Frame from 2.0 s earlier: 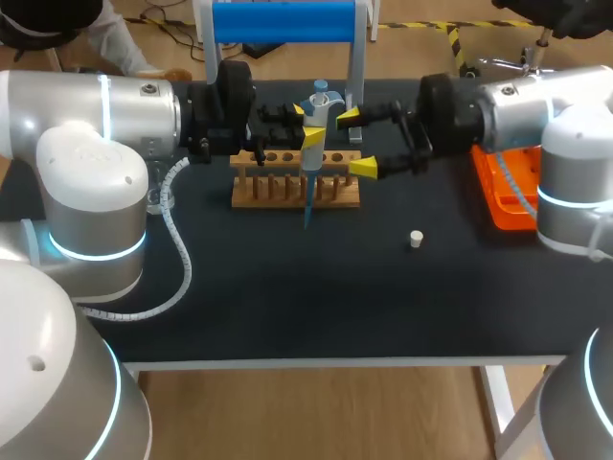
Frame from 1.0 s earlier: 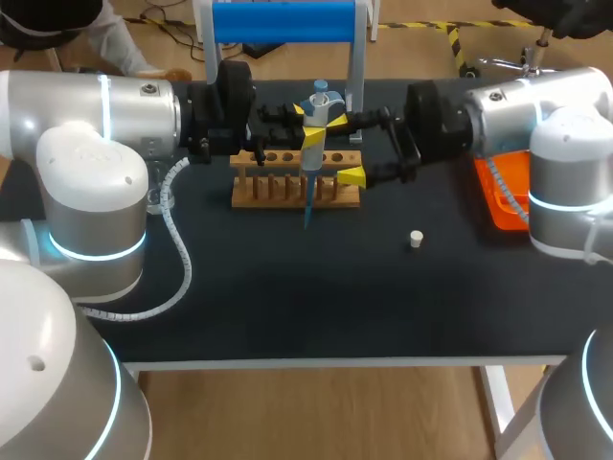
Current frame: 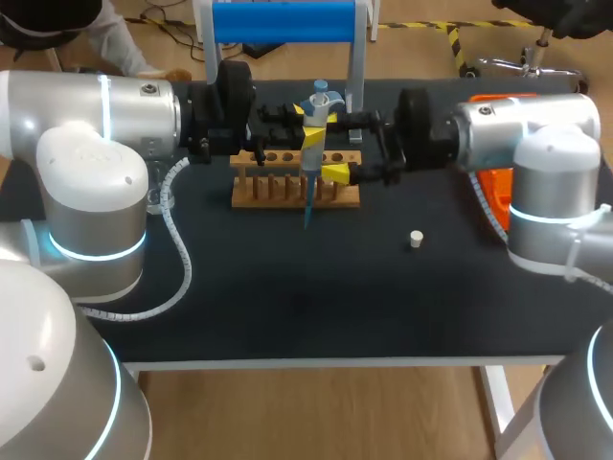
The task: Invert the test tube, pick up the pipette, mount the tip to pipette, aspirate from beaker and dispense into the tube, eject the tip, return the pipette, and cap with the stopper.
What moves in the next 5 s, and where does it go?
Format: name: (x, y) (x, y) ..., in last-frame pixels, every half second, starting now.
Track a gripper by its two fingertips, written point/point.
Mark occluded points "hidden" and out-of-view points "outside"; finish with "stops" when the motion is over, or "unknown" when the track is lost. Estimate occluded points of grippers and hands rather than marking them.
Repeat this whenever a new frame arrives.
white and blue pipette: (314, 138) (314, 138) (314, 138) (314, 138) (388, 113) (461, 88) (537, 82) (576, 90) (579, 97) (578, 104) (578, 106)
clear pipette tip: (307, 216) (307, 216) (307, 216) (307, 216) (367, 194) (426, 172) (496, 165) (533, 171) (536, 173) (537, 177) (537, 179)
robot's left gripper: (319, 119)/(324, 130) (319, 119)/(324, 130) (319, 119)/(324, 130) (319, 119)/(324, 130) (314, 106)/(329, 143) stops
robot's right gripper: (317, 170)/(310, 131) (304, 166)/(298, 127) (296, 163)/(293, 130) (295, 150)/(294, 139) (330, 139)/(327, 128) (430, 108)/(424, 97) (516, 97)/(510, 86) (561, 101)/(554, 90) (562, 108)/(556, 98) (562, 117)/(555, 106) (561, 120)/(554, 110)

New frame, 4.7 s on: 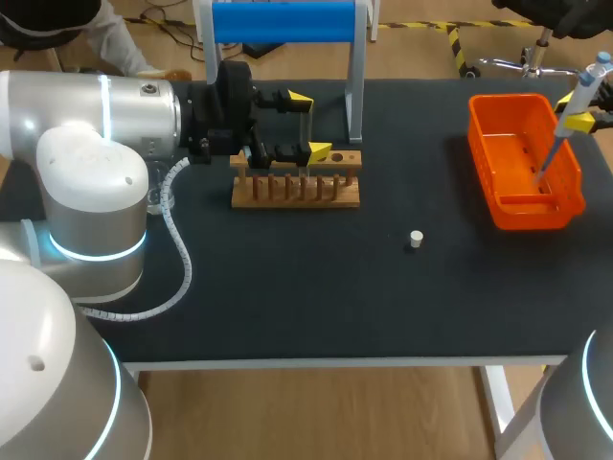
robot's left gripper: (313, 105)/(330, 144) (313, 105)/(330, 144) (313, 104)/(332, 138) (361, 71)/(388, 99) (436, 50)/(465, 80) (499, 52)/(516, 74) (515, 64)/(515, 65) (521, 62)/(521, 62) (540, 56)/(540, 56) (566, 50)/(566, 50) (590, 59)/(590, 59)

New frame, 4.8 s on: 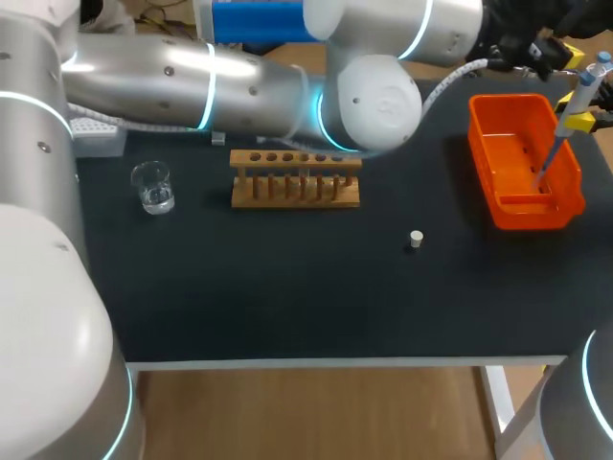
robot's left gripper: (583, 56)/(583, 56) (591, 64)/(591, 64) (589, 64)/(589, 64) (593, 64)/(593, 64) (591, 64)/(591, 64) (587, 70)/(587, 70) (584, 72)/(584, 72) (578, 67)/(578, 67) (585, 56)/(585, 56) (600, 56)/(600, 56) (598, 61)/(598, 61)

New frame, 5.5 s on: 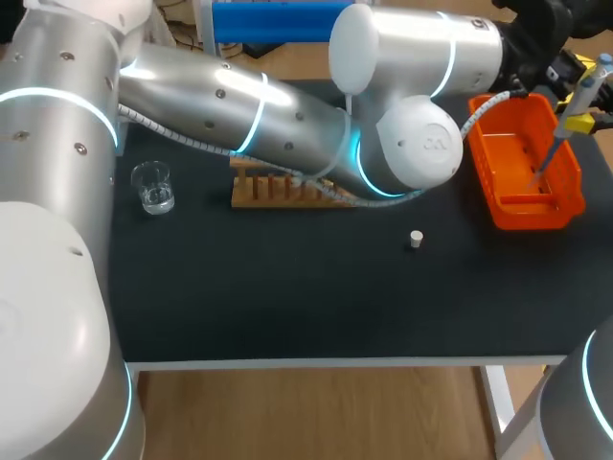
robot's left gripper: (594, 65)/(594, 65) (593, 70)/(593, 70) (590, 75)/(590, 75) (581, 85)/(581, 85) (580, 80)/(580, 80) (580, 69)/(580, 69) (583, 56)/(583, 56) (579, 47)/(579, 47) stops

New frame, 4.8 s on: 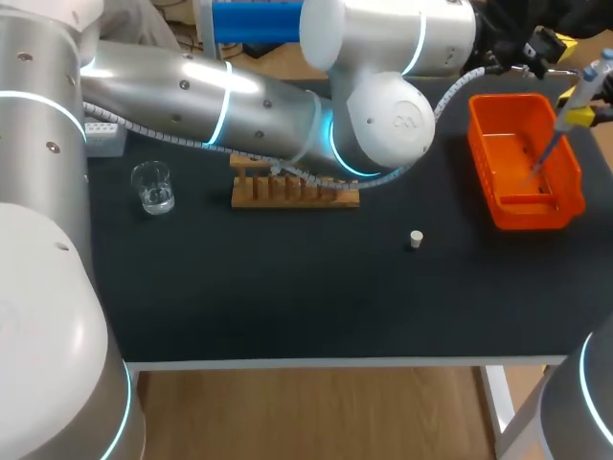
clear pipette tip: (532, 174) (534, 172) (535, 172) (535, 172) (535, 172) (535, 172) (536, 172) (538, 174) (538, 176) (537, 194) (539, 206)
robot's left gripper: (575, 44)/(575, 44) (575, 44)/(575, 44) (577, 41)/(577, 41) (585, 41)/(585, 41) (597, 45)/(597, 45) (600, 54)/(600, 54) (597, 60)/(597, 60) (597, 62)/(597, 62) (595, 64)/(595, 64) (597, 70)/(597, 70) (591, 63)/(591, 63)

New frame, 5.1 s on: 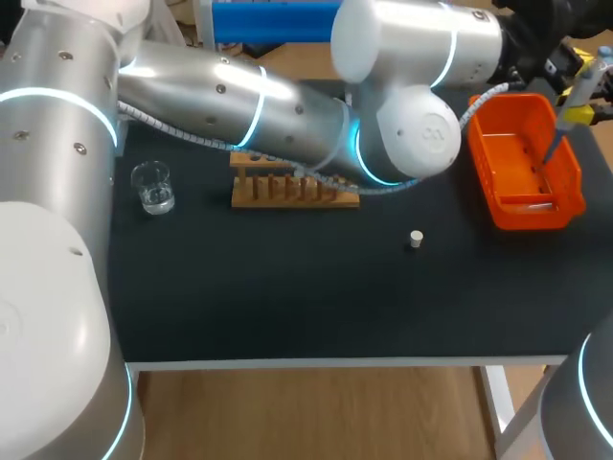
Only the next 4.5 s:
robot's left gripper: (591, 58)/(591, 58) (592, 36)/(599, 44) (559, 14)/(585, 49) (517, 25)/(541, 62) (475, 53)/(489, 90) (431, 83)/(445, 117) (389, 103)/(408, 139) (360, 111)/(378, 148) (349, 106)/(366, 143) (345, 108)/(363, 145)

